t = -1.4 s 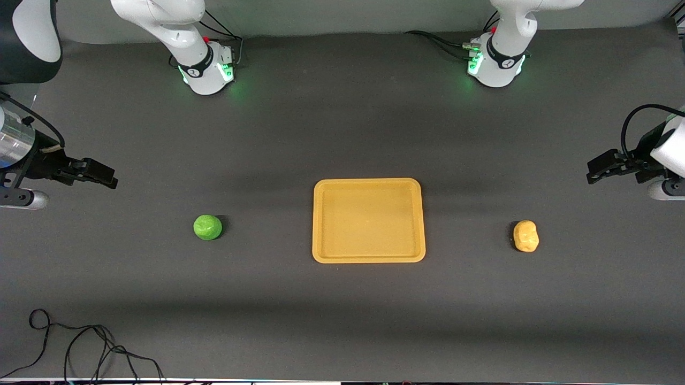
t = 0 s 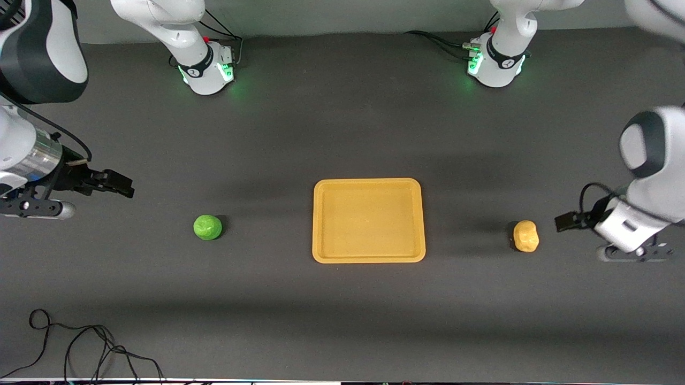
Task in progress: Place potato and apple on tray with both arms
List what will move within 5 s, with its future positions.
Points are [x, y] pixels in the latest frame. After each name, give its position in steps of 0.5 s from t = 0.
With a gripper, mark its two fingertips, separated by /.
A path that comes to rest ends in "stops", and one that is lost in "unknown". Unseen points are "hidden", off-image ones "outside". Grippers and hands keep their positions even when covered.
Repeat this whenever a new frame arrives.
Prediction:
green apple: [208, 227] [208, 227] [208, 227] [210, 227] [198, 229] [174, 226] [175, 226] [207, 223] [274, 224] [324, 220] [340, 222]
yellow potato: [526, 236] [526, 236] [526, 236] [526, 234] [495, 215] [425, 209] hidden hidden [406, 218] stops
robot's left gripper: [560, 228]/[598, 227] [524, 246]/[555, 245] [516, 240]/[545, 239] [516, 239]/[535, 239] [485, 217]/[506, 215] [402, 217]/[421, 213] [395, 220]/[413, 216] [393, 222]/[420, 217] [439, 224]/[471, 217] [561, 203]/[601, 202] [600, 168]/[647, 168]
robot's right gripper: [93, 192]/[131, 194] [146, 217]/[177, 218] [188, 223]/[215, 224] [201, 226]/[224, 228] [191, 230]/[212, 232] [163, 224]/[188, 226] [163, 225]/[189, 227] [196, 219]/[222, 223] [264, 222]/[288, 227] [314, 219]/[337, 223] [343, 218]/[365, 223]

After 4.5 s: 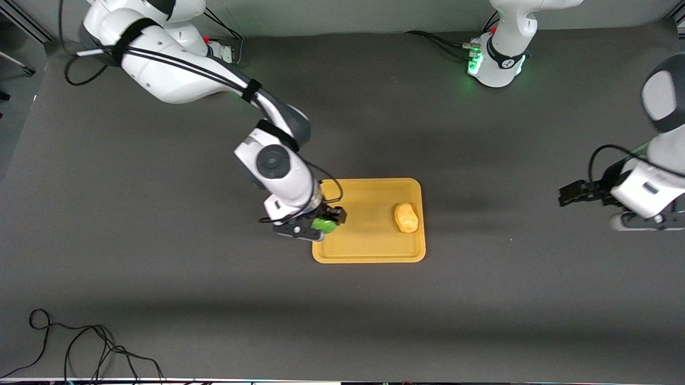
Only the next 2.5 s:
green apple: [324, 220] [340, 222] [350, 223] stops
robot's left gripper: [561, 203]/[600, 202] [600, 168]/[647, 168] [594, 167]/[641, 167] stops
robot's right gripper: [313, 219]/[336, 223] [343, 218]/[365, 223] [338, 221]/[364, 228] [319, 217]/[348, 227] [226, 223]/[260, 231] [112, 213]/[149, 221]

